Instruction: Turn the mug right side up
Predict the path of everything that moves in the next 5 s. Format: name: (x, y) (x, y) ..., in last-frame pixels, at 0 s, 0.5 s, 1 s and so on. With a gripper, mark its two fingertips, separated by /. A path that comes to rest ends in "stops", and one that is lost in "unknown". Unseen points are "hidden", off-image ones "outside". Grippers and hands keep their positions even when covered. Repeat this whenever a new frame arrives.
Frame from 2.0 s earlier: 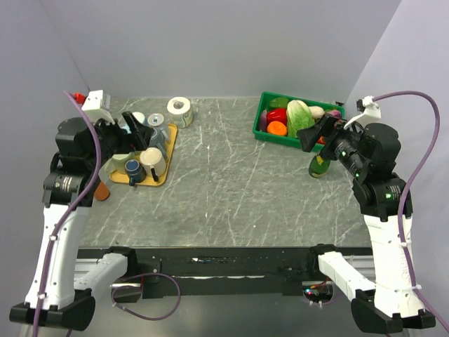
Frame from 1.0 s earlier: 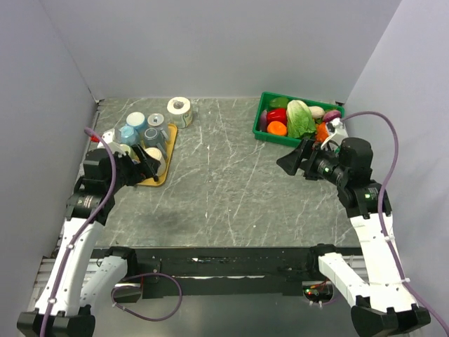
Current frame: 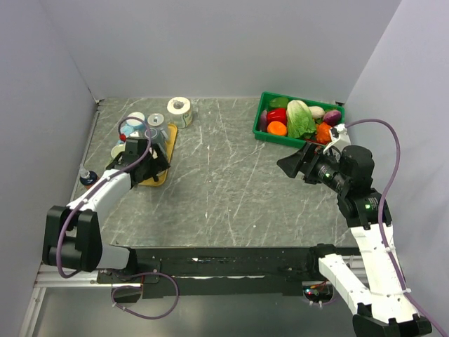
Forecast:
cream mug with black handle: hidden hidden (153, 161) (153, 161) (156, 159) (169, 141) (191, 127) (210, 131) (213, 132) (213, 132) (213, 136)
robot's left gripper: (147, 175)/(167, 165) (150, 173)/(166, 165) (152, 170)/(163, 166) (155, 171)/(157, 170) (156, 170)/(159, 169) (164, 155)/(167, 154) (189, 142)/(190, 142) (206, 150)/(206, 150) (213, 154)/(213, 154) (213, 153)/(212, 153) (213, 157)/(216, 162)
robot's right gripper: (278, 161)/(296, 165) (279, 161)/(297, 165) (279, 160)/(297, 165) (280, 160)/(299, 165) (281, 160)/(299, 165) (279, 162)/(297, 166) (248, 166)/(256, 166) (212, 166)/(219, 161) (215, 156)/(221, 151) stops

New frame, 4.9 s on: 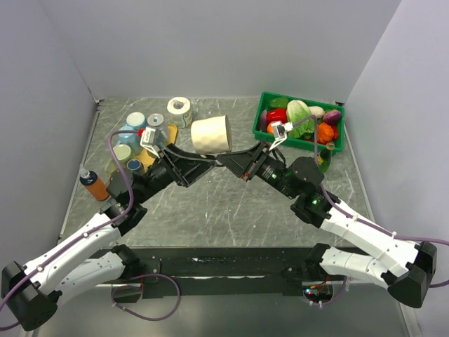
cream mug with black handle: (211, 136) (230, 136) (269, 127) (287, 156) (288, 159) stops
robot's left gripper: (214, 156)/(216, 161) (199, 160)/(213, 157) (180, 164)/(199, 161) (179, 166)/(199, 162) (180, 167)/(200, 163) (180, 167)/(200, 163) (180, 168)/(201, 164) (168, 174)/(191, 167) (138, 177)/(160, 168) (133, 178)/(156, 174) (128, 179)/(151, 174)
robot's right gripper: (218, 155)/(220, 154) (234, 151)/(238, 151) (269, 140)/(273, 141) (285, 165)/(289, 165) (288, 167)/(292, 168) (287, 165)/(291, 166) (284, 164)/(301, 170) (283, 157)/(306, 165) (276, 166)/(297, 172) (270, 169)/(291, 173) (269, 170)/(288, 174)

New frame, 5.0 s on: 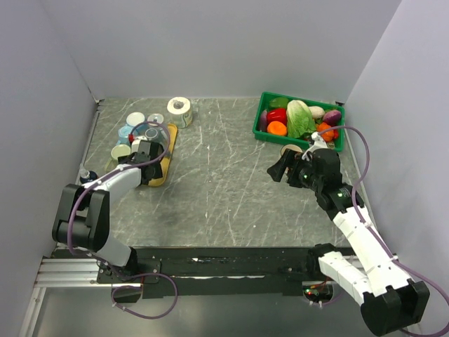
dark blue mug: hidden hidden hidden hidden hidden hidden (177, 129) (205, 136) stops
robot's left gripper: (128, 179)/(151, 175) (133, 182)/(150, 177) (136, 180)/(147, 176) (140, 179)/(145, 177) (143, 178)/(143, 178) (147, 163)/(147, 163) (177, 142)/(177, 142) (205, 150)/(205, 150) (208, 150)/(208, 150) stops
robot's right gripper: (269, 170)/(288, 174) (269, 169)/(287, 175) (268, 172)/(286, 178) (266, 174)/(284, 178) (267, 174)/(284, 179) (265, 174)/(281, 178) (243, 179)/(255, 178) (216, 173)/(224, 165) (214, 161)/(223, 154) (212, 153)/(218, 149) (213, 149)/(217, 148)

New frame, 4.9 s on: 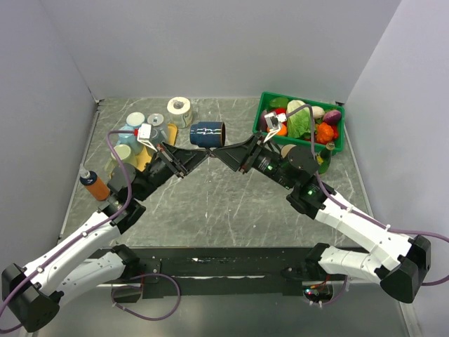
dark blue mug: (208, 135) (208, 135) (209, 136) (237, 142) (264, 149) (263, 163) (265, 163) hidden (263, 160) stops
robot's left gripper: (210, 151)/(210, 151) (212, 150)/(212, 150) (211, 153)/(213, 152) (210, 159)/(220, 156) (200, 160)/(215, 157) (197, 161)/(214, 158) (198, 162)/(215, 159) (198, 162)/(215, 159) (187, 162)/(208, 157) (161, 157)/(182, 145) (153, 150)/(172, 138)
robot's right gripper: (213, 149)/(217, 148) (213, 147)/(215, 147) (215, 148)/(216, 148) (239, 154)/(242, 154) (265, 159)/(269, 159) (263, 168)/(267, 168) (265, 169)/(268, 169) (258, 166)/(271, 166) (254, 156)/(277, 157) (261, 167)/(284, 168) (259, 172)/(280, 173)

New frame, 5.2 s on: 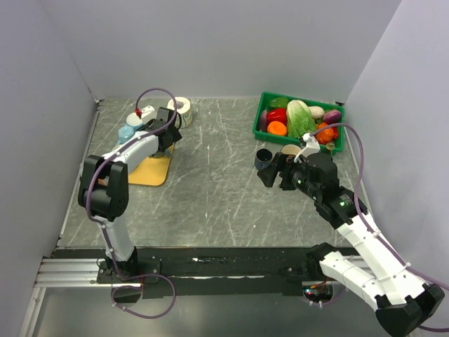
tall grey-blue mug: (156, 143) (156, 143) (156, 143) (156, 143) hidden (209, 132) (235, 139) (244, 147) (240, 146) (236, 147) (237, 149)
robot's left gripper: (153, 151)/(171, 139) (157, 151)/(170, 143) (162, 149)/(163, 149) (161, 153)/(162, 152) (182, 145)/(184, 144) (214, 147)/(215, 147) (231, 158)/(231, 158) (240, 167)/(240, 168) (237, 166)/(237, 167) (224, 162)/(232, 173) (188, 169)/(208, 169)
robot's right gripper: (259, 172)/(280, 173) (258, 173)/(279, 174) (258, 173)/(279, 175) (257, 175)/(277, 176) (253, 175)/(271, 176) (247, 175)/(256, 173) (241, 179)/(242, 174) (241, 172)/(239, 168) (239, 169)/(238, 168) (239, 163)/(240, 162) (240, 165)/(243, 165)

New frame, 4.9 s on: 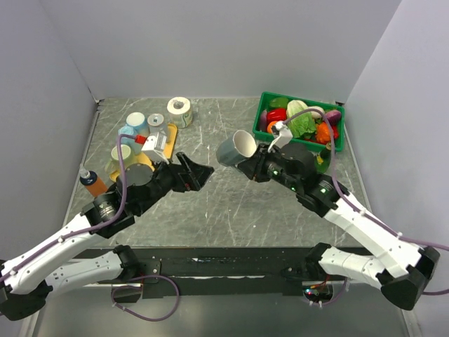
robot's left gripper: (192, 167)/(212, 168) (171, 172)/(193, 170) (170, 175)/(192, 173) (171, 181)/(192, 180) (172, 186)/(192, 185) (170, 189)/(192, 186) (167, 173)/(193, 169) (145, 154)/(171, 155) (125, 160)/(149, 159) (109, 153)/(133, 150) (104, 159)/(127, 154)
robot's right gripper: (239, 164)/(243, 164) (242, 164)/(246, 163) (237, 153)/(241, 152) (239, 160)/(243, 160) (237, 161)/(241, 162) (227, 156)/(246, 158) (228, 145)/(251, 149) (237, 171)/(258, 172) (239, 188)/(258, 188) (235, 192)/(253, 191) (234, 192)/(252, 191)

